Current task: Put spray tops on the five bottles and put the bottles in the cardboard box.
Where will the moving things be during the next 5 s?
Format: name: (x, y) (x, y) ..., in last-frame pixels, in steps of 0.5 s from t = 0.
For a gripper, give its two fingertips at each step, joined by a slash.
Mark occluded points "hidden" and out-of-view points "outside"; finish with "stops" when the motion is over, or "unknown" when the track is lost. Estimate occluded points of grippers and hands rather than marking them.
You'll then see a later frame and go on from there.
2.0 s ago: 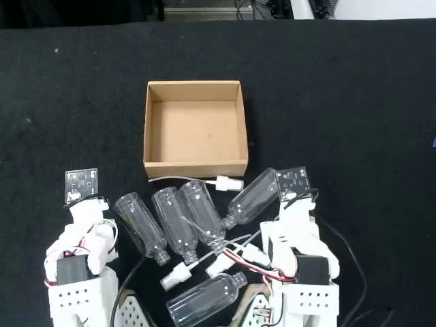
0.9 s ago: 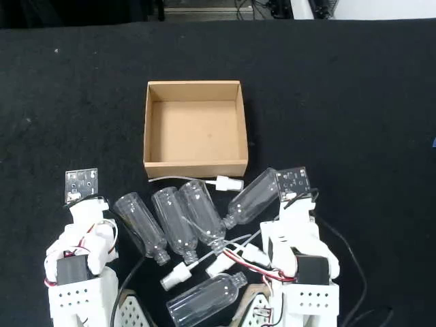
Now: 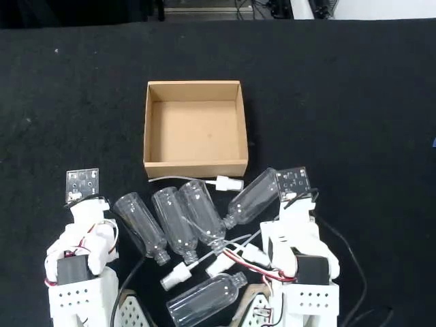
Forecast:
clear plastic bottle: (142, 228) (142, 228) (142, 228) (142, 228) (137, 231) (127, 237) (124, 238) (119, 235) (108, 228) (97, 221) (25, 215)
left gripper: (96, 230)/(103, 230) (102, 222)/(109, 223) (110, 211)/(118, 214) (126, 205)/(134, 208) (128, 199)/(135, 202) (107, 199)/(115, 202) (103, 207)/(112, 226) (120, 220)/(131, 260) (114, 216)/(126, 248) (108, 213)/(121, 237) (30, 206)/(56, 223)
right gripper: (286, 228)/(293, 228) (291, 225)/(298, 224) (297, 221)/(305, 220) (299, 218)/(306, 217) (294, 222)/(302, 221) stops

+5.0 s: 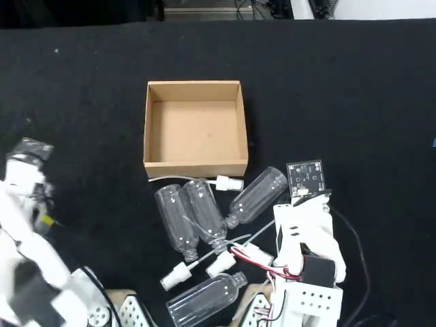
clear plastic bottle: (25, 215) (16, 226) hidden hidden hidden (24, 209) (32, 208) (29, 207) (24, 209) (20, 214) (19, 218)
left gripper: (30, 206)/(56, 223) (8, 203)/(37, 222) (7, 201)/(46, 225) (8, 196)/(49, 218) (10, 188)/(50, 205) (14, 186)/(55, 199) (18, 188)/(61, 199) (19, 188)/(57, 197) (18, 191)/(51, 203) (16, 197)/(47, 215) (15, 200)/(44, 221)

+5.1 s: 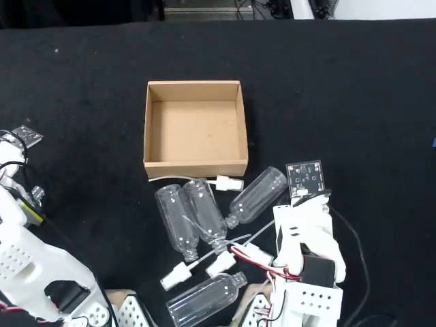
clear plastic bottle: (19, 219) (24, 210) (52, 211) (77, 191) (78, 191) (78, 191) (78, 191) (79, 191) (70, 193) (39, 203) (5, 215)
left gripper: (15, 200)/(44, 221) (23, 193)/(53, 210) (50, 191)/(84, 200) (63, 174)/(96, 170) (64, 173)/(97, 168) (64, 173)/(97, 168) (64, 173)/(97, 168) (64, 173)/(98, 168) (53, 175)/(87, 168) (25, 187)/(47, 175) (0, 202)/(4, 184)
right gripper: (294, 223)/(301, 222) (294, 223)/(301, 223) (298, 223)/(305, 222) (271, 230)/(277, 226) (255, 245)/(261, 240) (298, 240)/(305, 238) (290, 224)/(298, 225) (297, 223)/(304, 222) (280, 232)/(287, 228) (231, 245)/(235, 237) (190, 259)/(189, 244)

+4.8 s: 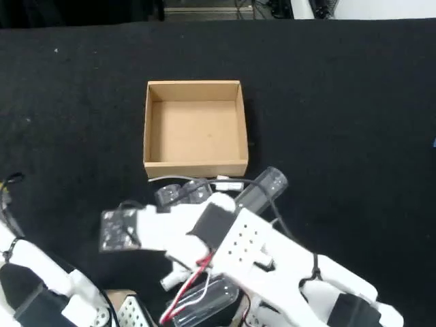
clear plastic bottle: (5, 215) hidden hidden hidden hidden hidden hidden (116, 139) (151, 154) (172, 176) (186, 185)
white spray top with tube: (187, 270) (187, 270) hidden hidden hidden hidden hidden (285, 83) (281, 67) (247, 69) (221, 69)
clear plastic bottle: (206, 215) (206, 215) (206, 215) (206, 215) (206, 215) (207, 215) (211, 220) (213, 223) stops
left gripper: (0, 202)/(4, 184) outside outside outside outside outside outside (102, 112)/(144, 119) (141, 128)/(178, 141) (167, 149)/(201, 164) (185, 157)/(217, 175)
right gripper: (193, 253)/(193, 241) (184, 266)/(183, 248) (182, 281)/(179, 260) (183, 284)/(178, 265) (181, 278)/(177, 264) (173, 267)/(171, 254) (178, 215)/(184, 201) (236, 115)/(258, 110) (267, 52)/(297, 55) (233, 56)/(264, 55) (205, 58)/(236, 54)

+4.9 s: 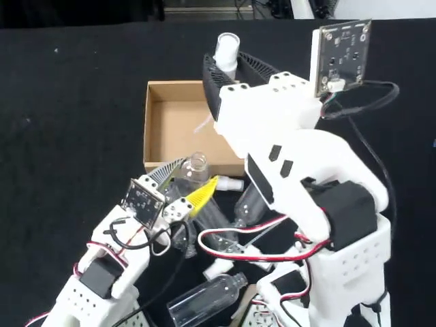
clear plastic bottle: (186, 185) (184, 182) (183, 179) (182, 180) (181, 183) (182, 183) (178, 178) stops
white spray top with tube: (223, 67) (212, 80) (202, 92) (200, 100) (191, 129) (192, 148) (190, 148) (183, 144) stops
left gripper: (186, 158)/(218, 176) (183, 155)/(215, 172) (181, 152)/(213, 169) (180, 152)/(211, 173) (178, 154)/(207, 184) (179, 154)/(210, 177) (175, 150)/(208, 166) (171, 149)/(204, 164) stops
right gripper: (208, 55)/(239, 52) (195, 70)/(225, 62) (185, 83)/(213, 72) (183, 94)/(211, 81) (173, 116)/(201, 100) (197, 124)/(220, 110) (220, 108)/(234, 101) (206, 111)/(217, 106) (192, 119)/(203, 112) (186, 116)/(197, 108) (181, 113)/(192, 105)

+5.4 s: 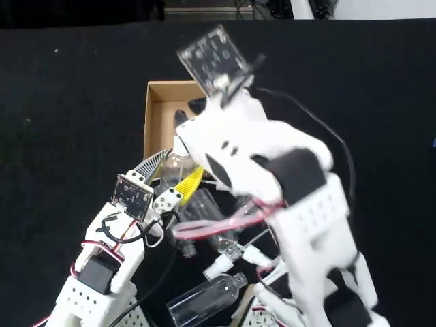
clear plastic bottle: (176, 178) (175, 179) (176, 178) (176, 172) (166, 157) (150, 135) (164, 99) (171, 103) (162, 106) (158, 102) (156, 97)
white spray top with tube: (181, 145) (183, 148) (186, 148) (185, 145) (171, 132) (151, 114) (175, 67) (177, 75) (168, 80) (158, 76) (153, 71)
left gripper: (171, 149)/(205, 165) (171, 149)/(204, 170) (171, 149)/(205, 166) (170, 143)/(205, 157) (157, 127)/(194, 139) (136, 107)/(178, 116) (156, 75)/(195, 83) (162, 78)/(196, 86) (153, 86)/(186, 91) (146, 82)/(178, 84) (143, 78)/(174, 78)
right gripper: (178, 110)/(189, 103) (181, 121)/(193, 113) (236, 119)/(247, 113) (274, 139)/(283, 137) (279, 157)/(288, 157) (286, 161)/(294, 161) stops

